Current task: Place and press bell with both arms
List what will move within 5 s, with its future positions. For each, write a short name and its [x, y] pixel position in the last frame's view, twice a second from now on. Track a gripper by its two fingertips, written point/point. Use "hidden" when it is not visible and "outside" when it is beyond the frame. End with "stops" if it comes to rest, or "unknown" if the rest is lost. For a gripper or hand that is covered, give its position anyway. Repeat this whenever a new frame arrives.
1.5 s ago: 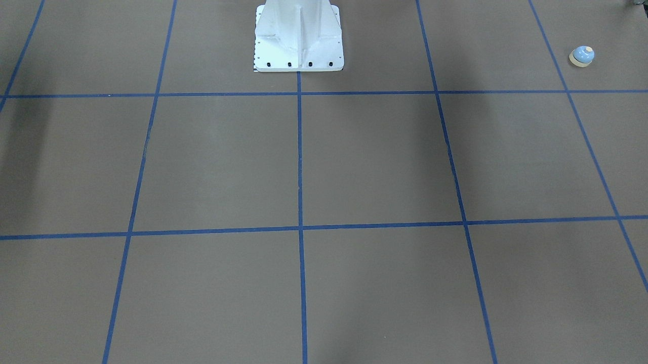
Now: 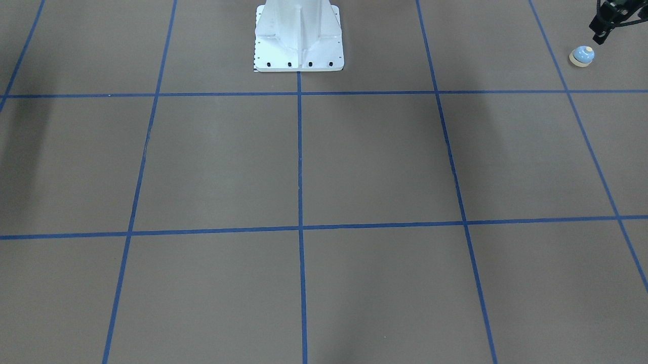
robot's left gripper: [589, 26]/[559, 55] [539, 23]/[523, 56] [538, 17]/[535, 48] [532, 24]/[535, 51] [546, 27]/[550, 51] [556, 27]/[562, 50] [570, 33]/[577, 56] [581, 35]/[587, 58] [585, 37]/[591, 59] [585, 40]/[591, 63] [580, 42]/[586, 64]

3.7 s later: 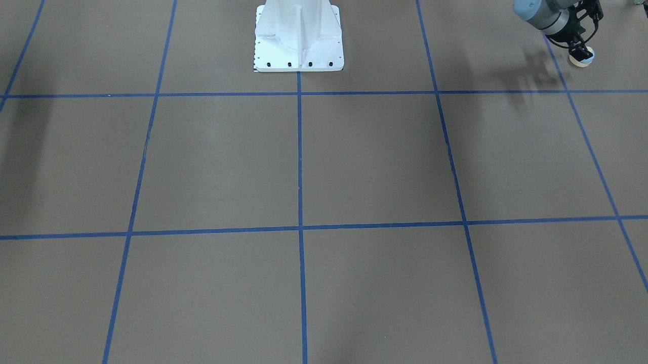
light blue bell: [581, 57] [581, 57] [581, 57] [581, 57] [581, 57] [581, 57] [581, 57] [579, 47] [577, 34] [575, 21] [551, 42]
robot's left gripper: [582, 35]/[588, 58] [586, 39]/[592, 61] [583, 41]/[589, 63] [581, 42]/[587, 64] [584, 43]/[590, 65] [584, 44]/[590, 66] [584, 47]/[589, 65] [595, 41]/[599, 57] [600, 18]/[600, 37] [584, 12]/[581, 33] [552, 33]/[547, 54]

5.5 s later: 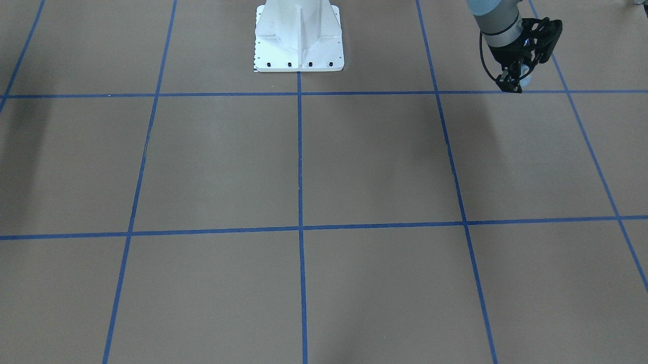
light blue bell: [520, 75] [508, 103] [460, 141] [408, 180] [365, 202] [325, 222] [310, 224] [302, 225] stops
robot's left gripper: [528, 73]/[517, 94] [512, 113]/[490, 130] [465, 151]/[436, 160] [426, 188]/[396, 189] [375, 214]/[346, 209] [337, 234]/[310, 227] [318, 235]/[292, 226] [311, 239]/[286, 230] [309, 236]/[285, 228] [309, 233]/[277, 222] [309, 245]/[272, 231]

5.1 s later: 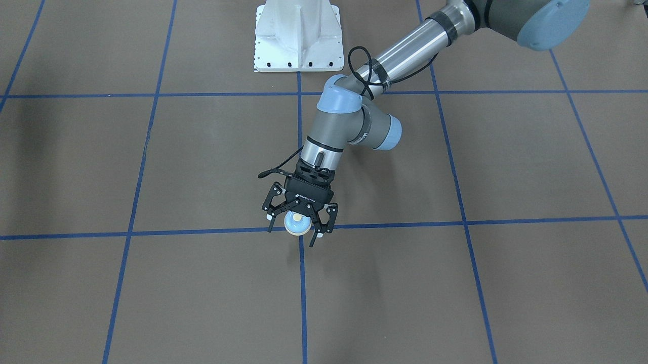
robot's left gripper: [317, 252]/[279, 239] [378, 285]/[335, 273] [464, 294]/[421, 282] [561, 277]/[517, 264] [605, 262]/[559, 247] [609, 252]/[564, 238] stops
robot's right gripper: outside [22, 179]/outside [161, 183]/[117, 186] [247, 197]/[212, 197] [272, 205]/[268, 206] [291, 212]/[291, 212] [294, 220]/[294, 220] [300, 225]/[300, 225] stops

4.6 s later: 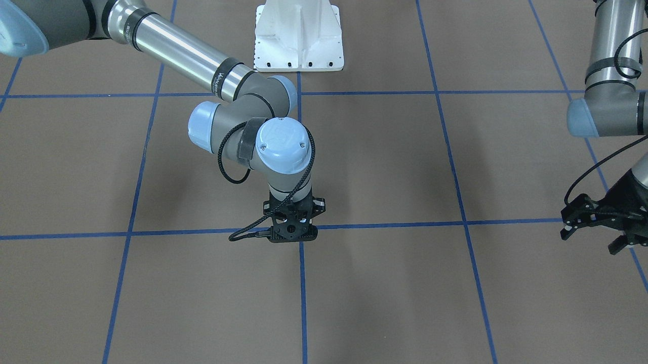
robot's left gripper: [608, 251]/[563, 237] [608, 251]/[563, 237] [609, 249]/[565, 236] [628, 244]/[582, 230] outside outside outside outside outside stops
robot's right gripper: [299, 224]/[299, 224] [299, 223]/[299, 223] [304, 221]/[304, 221] [290, 208]/[279, 208] [202, 200]/[161, 206] [115, 192]/[67, 202] outside outside outside outside outside

